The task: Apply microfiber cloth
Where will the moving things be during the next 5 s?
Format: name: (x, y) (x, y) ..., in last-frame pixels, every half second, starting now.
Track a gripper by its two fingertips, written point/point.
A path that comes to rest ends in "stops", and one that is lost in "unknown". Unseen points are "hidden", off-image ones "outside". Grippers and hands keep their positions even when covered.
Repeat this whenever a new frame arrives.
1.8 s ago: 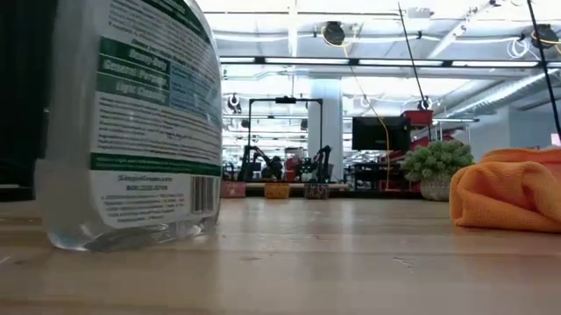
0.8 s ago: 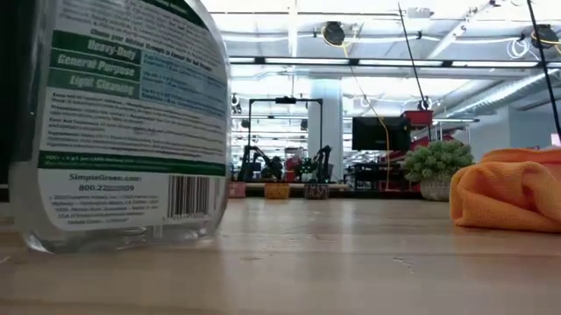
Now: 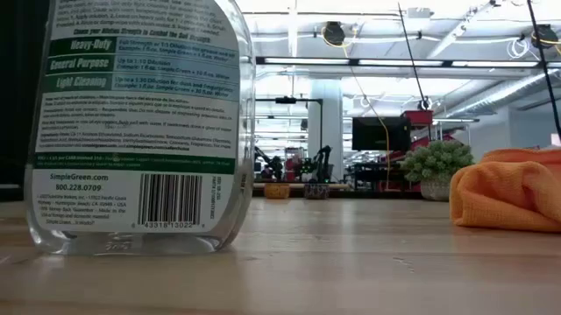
clear spray bottle: (141, 118) (163, 118) (160, 118) (159, 116) (158, 114) (137, 116) (146, 114) (165, 109) (161, 109) (157, 109) (170, 109)
smartphone in pink case: hidden hidden hidden hidden hidden hidden (255, 5) (231, 5) (243, 9) (281, 22) (326, 22)

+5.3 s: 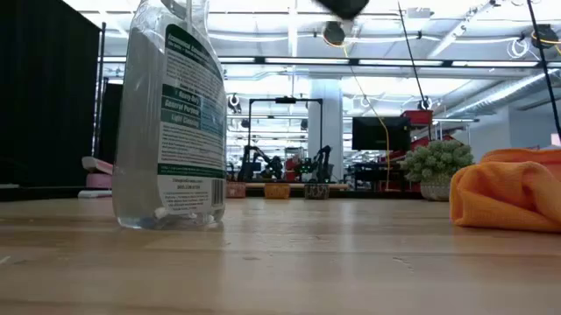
orange microfiber cloth: (513, 190) (513, 190) (513, 190) (513, 190) (513, 190) (511, 192) (487, 99) (427, 3) (446, 4) (443, 5) hidden
smartphone in pink case: (344, 6) (354, 2) (337, 7) (319, 12) (322, 12) (333, 8) (361, 5) (383, 4) (385, 3) (375, 6) hidden

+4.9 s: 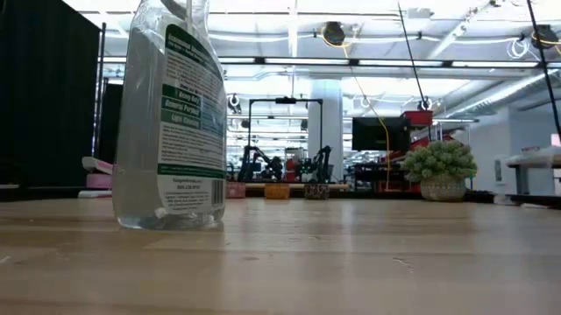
orange microfiber cloth: hidden hidden hidden (434, 18) hidden (455, 7) (452, 9) (449, 11) (449, 12) (457, 8) (465, 3)
smartphone in pink case: hidden hidden (391, 1) hidden hidden (361, 9) hidden hidden hidden hidden hidden

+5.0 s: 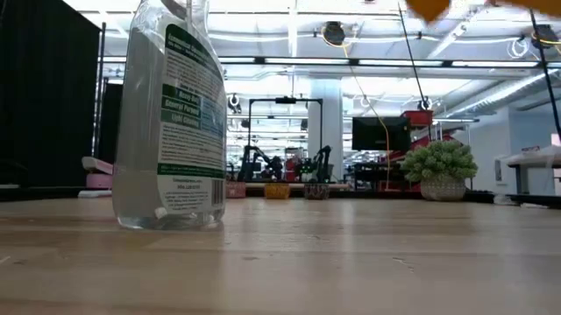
orange microfiber cloth: (465, 3) (508, 77) (519, 173) (519, 193) stops
smartphone in pink case: hidden (372, 2) (365, 3) (352, 5) hidden hidden hidden hidden hidden hidden hidden

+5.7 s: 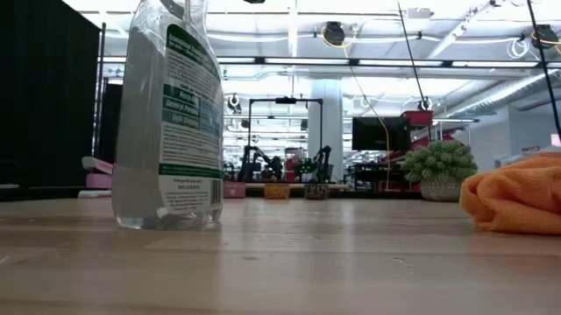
smartphone in pink case: hidden hidden hidden hidden hidden (219, 4) (123, 14) (119, 25) (115, 36) (114, 30) (123, 23)
right gripper: outside outside outside outside outside outside (299, 31)/(309, 59) (267, 39)/(291, 75) (235, 47)/(273, 92) (217, 17)/(264, 82) outside

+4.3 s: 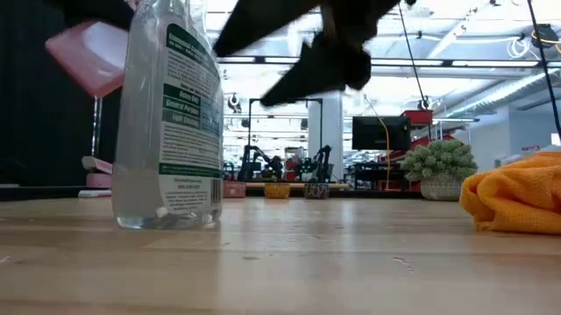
clear spray bottle: (168, 109) (168, 109) (168, 109) (168, 109) (169, 109) (173, 108) (173, 108) (173, 108) (171, 108) (183, 107) (198, 106)
smartphone in pink case: (112, 42) (116, 24) (135, 23) (152, 22) (158, 21) (162, 20) (173, 18) (184, 16) (192, 15) stops
left gripper: (142, 29)/(134, 21) (149, 11)/(141, 4) (161, 11)/(153, 4) (172, 10)/(164, 4) (177, 10)/(170, 4) (179, 10)/(171, 3) outside outside outside outside outside
right gripper: (216, 52)/(262, 102) outside outside outside outside (191, 0)/(203, 2) (189, 0)/(201, 2) (187, 0)/(199, 2) (186, 0)/(198, 2) outside outside

